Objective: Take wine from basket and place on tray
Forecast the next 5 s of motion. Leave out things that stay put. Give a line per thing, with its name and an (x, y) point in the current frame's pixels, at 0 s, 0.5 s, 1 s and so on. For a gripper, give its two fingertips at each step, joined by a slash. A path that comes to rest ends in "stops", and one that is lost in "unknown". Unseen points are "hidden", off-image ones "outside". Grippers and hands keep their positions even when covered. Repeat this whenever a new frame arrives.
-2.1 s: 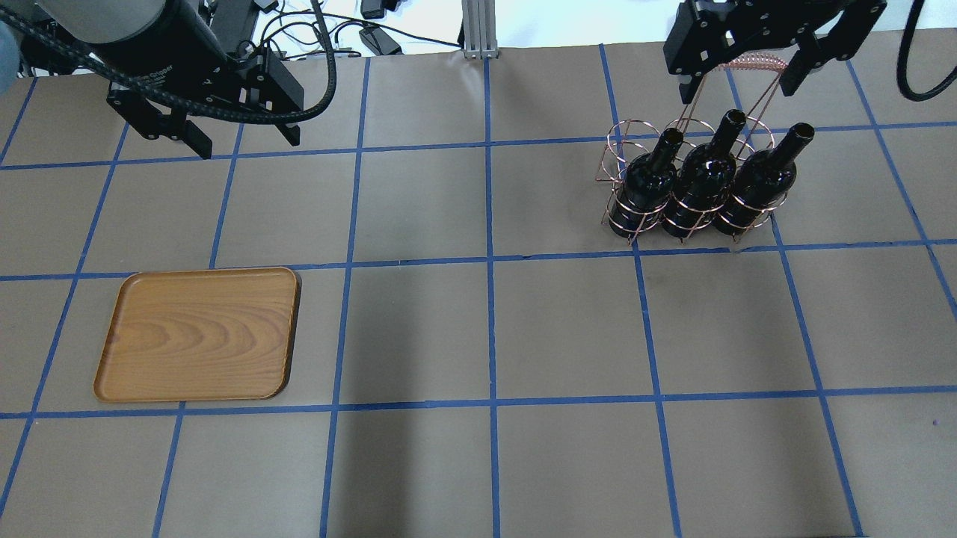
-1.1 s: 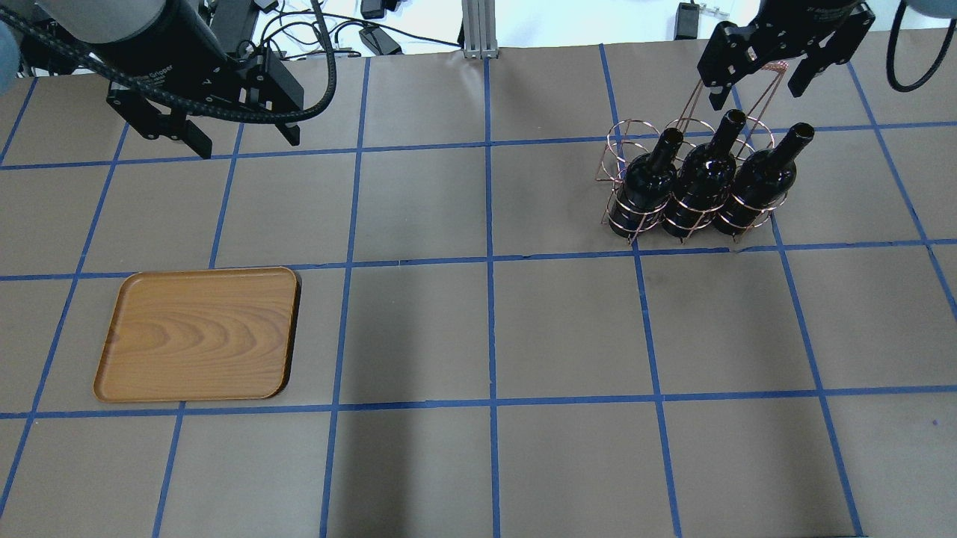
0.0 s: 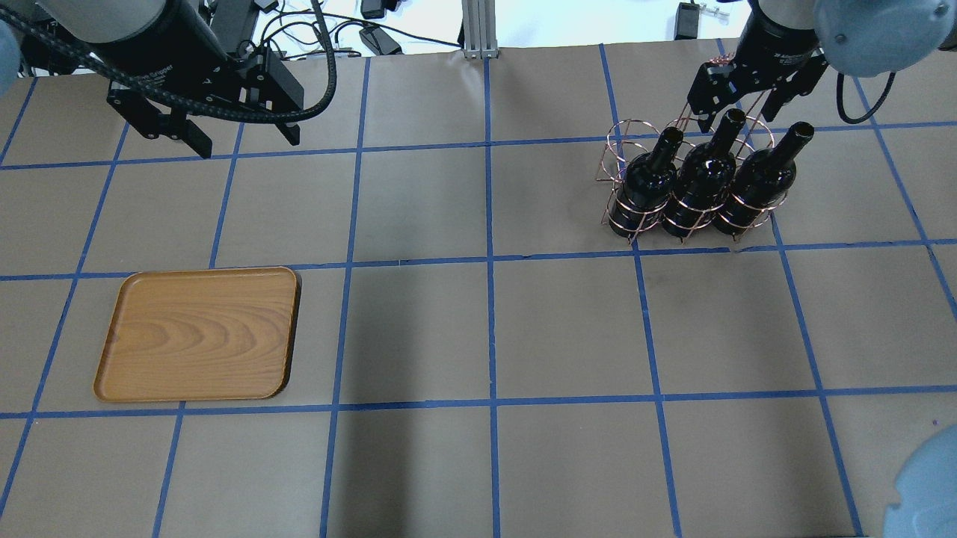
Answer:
dark wine bottle: (703, 179) (703, 179) (703, 179) (703, 181) (704, 183) (705, 184) (705, 184) (706, 184) (710, 177) (715, 167) (739, 148)
robot's right gripper: (705, 126)/(764, 116) (698, 136)/(753, 127) (700, 140)/(744, 132) (706, 141)/(736, 136) (701, 142)/(749, 134) (703, 144)/(756, 135) (700, 150)/(753, 143) (706, 157)/(745, 152) (714, 158)/(737, 155) (723, 144)/(746, 141) (761, 104)/(789, 101)

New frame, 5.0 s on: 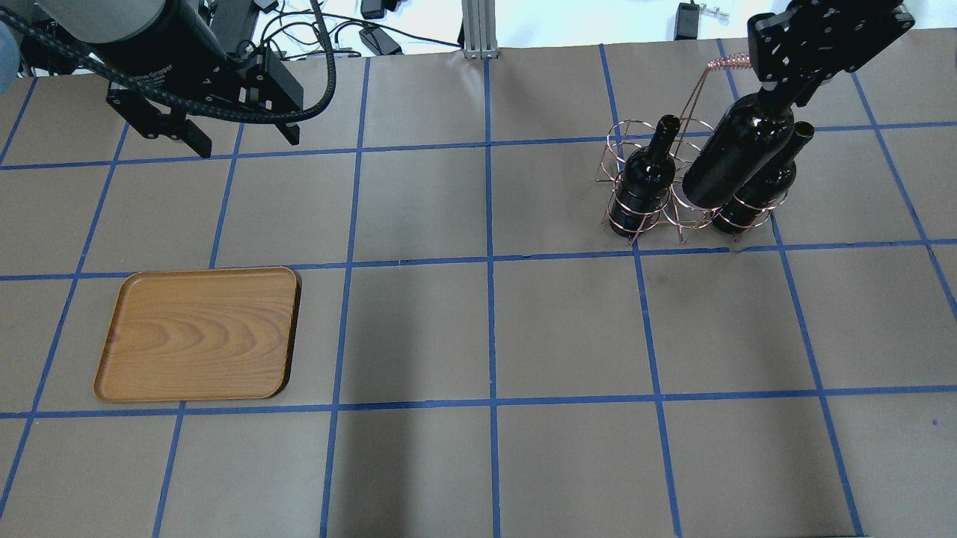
dark wine bottle: (742, 146) (632, 187) (524, 223) (464, 248) (458, 259) (460, 270) (461, 271) (461, 271) (458, 267) (455, 261) (433, 252)
robot's left gripper: (212, 148)/(293, 136) (207, 147)/(288, 134) (204, 146)/(285, 133) (204, 146)/(285, 133) (204, 147)/(285, 133) (205, 147)/(286, 134) (227, 144)/(304, 131) (334, 168)/(408, 156) (415, 218)/(483, 213) (431, 242)/(471, 241) (415, 221)/(439, 221)
robot's right gripper: (761, 105)/(790, 102) (640, 151)/(673, 152) (482, 197)/(509, 200) (451, 223)/(475, 226) (443, 236)/(466, 239) (442, 243)/(470, 246) (439, 192)/(509, 198) (612, 117)/(692, 109) (663, 133)/(745, 123) (665, 155)/(747, 144) (664, 163)/(745, 152)

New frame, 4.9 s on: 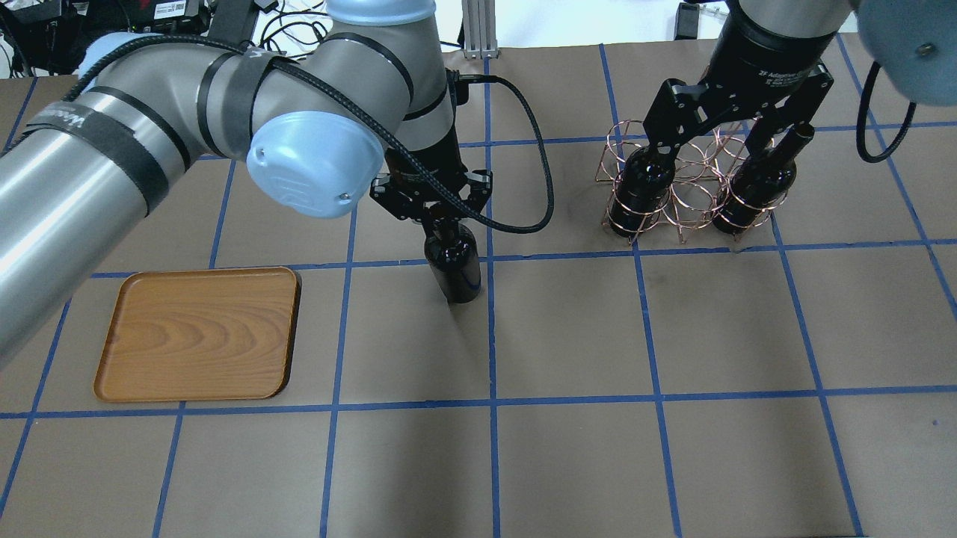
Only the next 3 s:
dark wine bottle: (453, 257) (343, 236) (231, 260) (162, 297) (156, 313) stops
robot's left gripper: (427, 228)/(451, 227) (297, 205)/(320, 205) (136, 233)/(160, 235) (91, 278)/(114, 279) (83, 281)/(114, 281) (38, 221)/(111, 222) (127, 169)/(215, 161)
robot's right gripper: (665, 163)/(745, 152) (666, 160)/(747, 148) (672, 157)/(754, 142) (690, 162)/(774, 141) stops

